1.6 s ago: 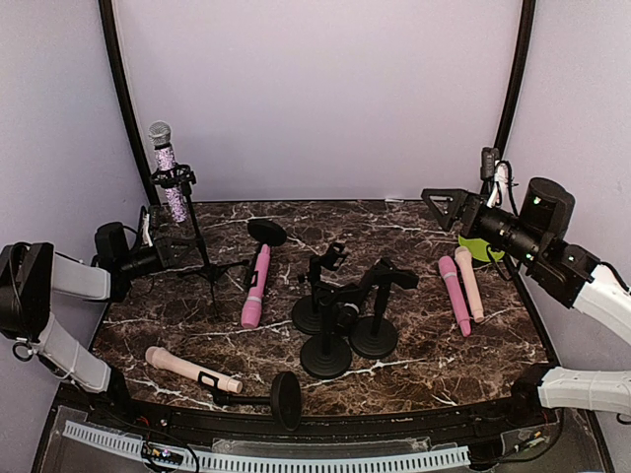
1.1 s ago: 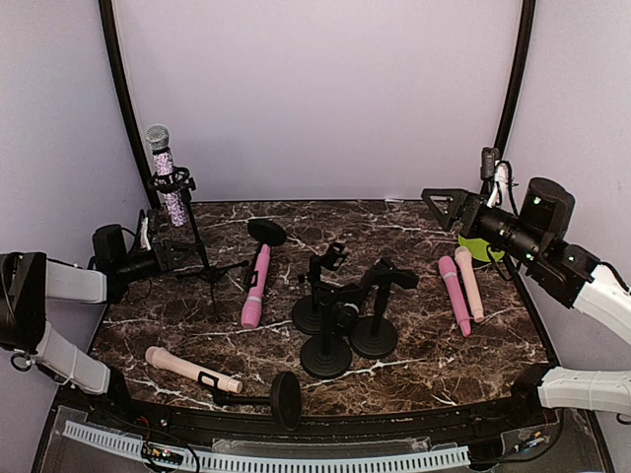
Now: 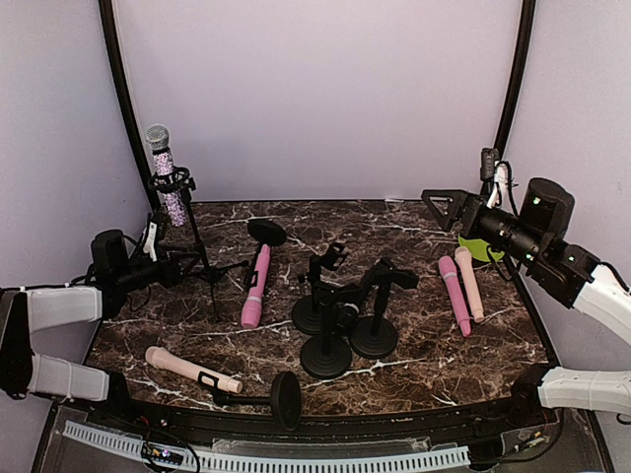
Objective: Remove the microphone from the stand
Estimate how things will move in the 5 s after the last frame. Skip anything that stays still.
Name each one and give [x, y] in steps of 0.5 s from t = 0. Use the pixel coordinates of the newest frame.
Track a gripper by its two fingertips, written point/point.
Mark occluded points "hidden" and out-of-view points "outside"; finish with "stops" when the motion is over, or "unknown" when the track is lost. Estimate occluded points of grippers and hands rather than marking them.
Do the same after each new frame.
robot's left gripper: [187, 250]/[199, 256] [187, 249]/[196, 254] [191, 247]/[196, 250] [191, 248]/[196, 250] [191, 250]/[196, 251] [193, 254]/[197, 254] [196, 255]/[199, 253] [191, 262]/[198, 257] [166, 244]/[182, 245] [182, 257]/[194, 265] [189, 254]/[198, 260]

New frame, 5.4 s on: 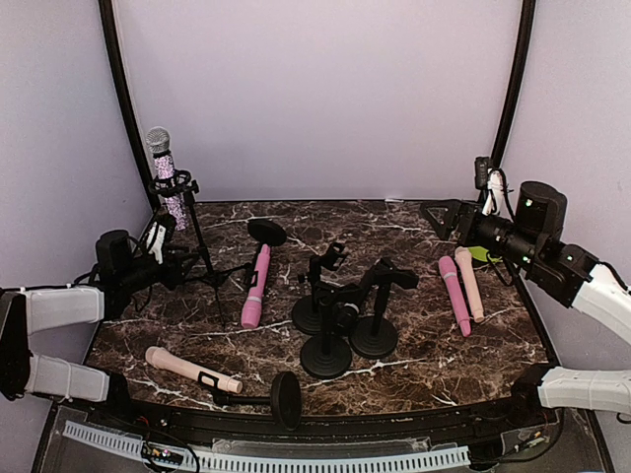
glittery purple microphone: [168, 177] [168, 175] [169, 174] [168, 176] [167, 178] [167, 178] [168, 179] [172, 180] [178, 204] [180, 215] [182, 219]
black tripod microphone stand: [202, 246] [202, 245] [202, 244] [202, 246] [201, 247] [201, 247] [203, 248] [207, 251] [210, 260] [211, 265] [212, 267]
robot's left gripper: [189, 249]/[199, 256] [193, 250]/[198, 254] [193, 248]/[198, 252] [192, 252]/[197, 255] [191, 254]/[196, 256] [191, 255]/[196, 256] [194, 257]/[199, 257] [198, 261]/[202, 260] [200, 261]/[203, 259] [189, 260]/[201, 262] [179, 248]/[193, 252]

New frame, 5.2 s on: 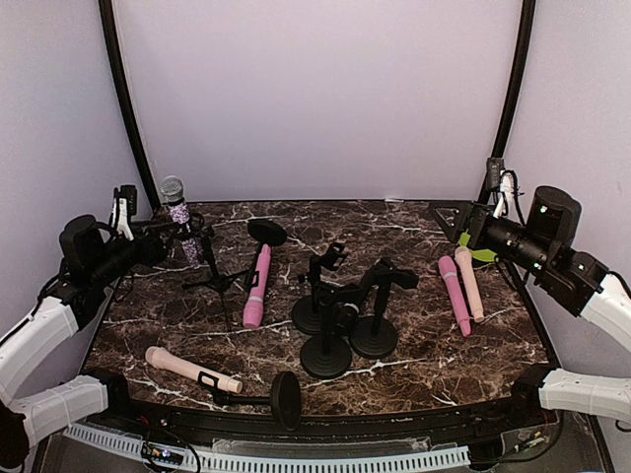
glittery purple microphone: [182, 221] [182, 221] [183, 221] [190, 223] [202, 227] [214, 232] [214, 232] [215, 231] [217, 230] [213, 211] [199, 177]
black tripod microphone stand: [212, 268] [212, 268] [212, 268] [217, 270] [226, 275] [235, 280] stops
pink microphone: [257, 288] [257, 288] [257, 288] [266, 289] [277, 293] [281, 297] stops
robot's left gripper: [162, 223]/[179, 226] [155, 187]/[179, 185] [171, 206]/[188, 208] [178, 204]/[189, 207] [190, 210]/[200, 212] [206, 214]/[215, 218] [207, 215]/[216, 218] [207, 214]/[216, 218] [209, 210]/[217, 216] [202, 189]/[211, 195] [186, 161]/[196, 166]
robot's right gripper: [430, 205]/[455, 208] [423, 209]/[448, 212] [411, 206]/[435, 208] [357, 187]/[387, 182] [268, 199]/[305, 186] [224, 228]/[257, 211] [224, 249]/[253, 233] [225, 250]/[249, 236] stops

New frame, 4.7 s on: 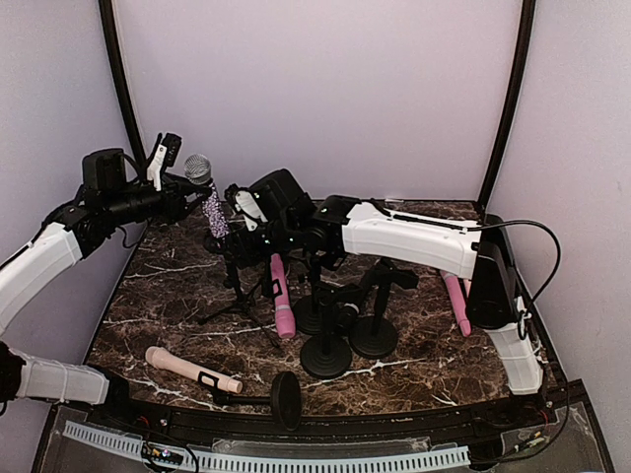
glittery purple microphone: [211, 202] [187, 159] [206, 169] [226, 181] [245, 191] [301, 191] [424, 181] [428, 252] [427, 276] [426, 286] [426, 287]
robot's left gripper: [200, 185]/[209, 191] [173, 143]/[184, 147] [188, 150]/[197, 154] [216, 158]/[217, 160] [226, 162]/[225, 164] [210, 152]/[215, 159] [189, 209]/[205, 209] [177, 261]/[195, 254] [180, 267]/[199, 261] [179, 263]/[199, 258] [178, 260]/[199, 256]
robot's right gripper: [225, 254]/[248, 241] [225, 253]/[249, 240] [225, 227]/[256, 208] [223, 192]/[245, 173] [227, 210]/[235, 201] [283, 184]/[295, 178] [408, 187]/[422, 187] [415, 265]/[428, 266] [418, 286]/[432, 287] [418, 285]/[438, 287] [421, 268]/[443, 271]

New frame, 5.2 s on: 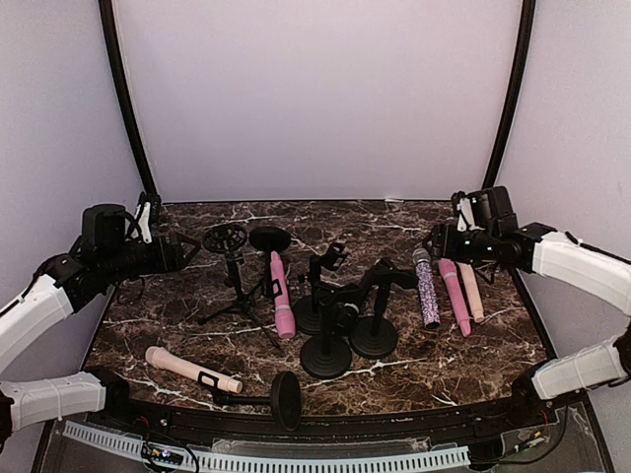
pale peach microphone: [191, 370] [191, 370] [191, 370] [191, 370] [191, 370] [190, 375] [184, 390] [181, 355] [177, 289] [203, 183] [221, 115]
black round-base microphone stand: [262, 399] [262, 399] [262, 399] [262, 399] [262, 399] [263, 399] [267, 395] [273, 372] [279, 322] [291, 242] [297, 193]
robot's left gripper: [176, 249]/[199, 245] [162, 226]/[185, 220] [150, 222]/[175, 219] [150, 224]/[174, 221] [152, 226]/[176, 223] [154, 225]/[177, 222] [153, 222]/[176, 220] [136, 187]/[162, 184] [99, 140]/[128, 133] [114, 169]/[144, 164] [191, 182]/[212, 188]
robot's right gripper: [423, 242]/[448, 247] [350, 226]/[377, 217] [249, 316]/[289, 295] [245, 363]/[286, 347] [265, 386]/[305, 371] [267, 399]/[296, 389] [289, 383]/[299, 381] [290, 366]/[301, 364] [298, 319]/[309, 318] [311, 242]/[320, 244] [322, 185]/[329, 189]

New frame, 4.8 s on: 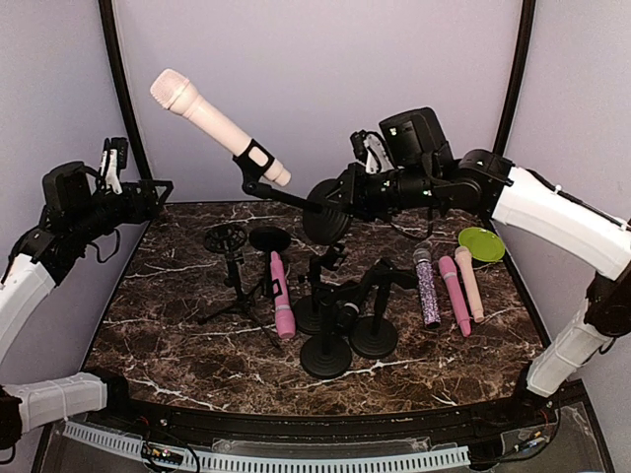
pale peach microphone: [217, 125] [226, 102] [233, 83] [234, 82] [235, 87] [234, 94] [234, 96] [234, 102] [244, 152] [265, 228] [277, 246]
black round-base microphone stand: [298, 199] [296, 185] [294, 174] [295, 172] [297, 174] [298, 178] [298, 178] [287, 192] [262, 256] [263, 323] [270, 336]
robot's left gripper: [150, 186]/[173, 185] [227, 168]/[239, 184] [262, 162]/[275, 176] [263, 153]/[275, 162] [262, 151]/[271, 156] [263, 148]/[272, 154] [266, 157]/[273, 160] [264, 159]/[270, 162] [232, 207]/[236, 213] [248, 296]/[250, 303] [260, 300]/[261, 307]
robot's right gripper: [320, 200]/[328, 203] [317, 174]/[324, 178] [313, 175]/[319, 180] [313, 174]/[319, 179] [315, 178]/[322, 182] [316, 180]/[323, 184] [316, 180]/[323, 184] [312, 174]/[329, 183] [336, 138]/[361, 146] [282, 205]/[303, 191] [258, 232]/[285, 217]

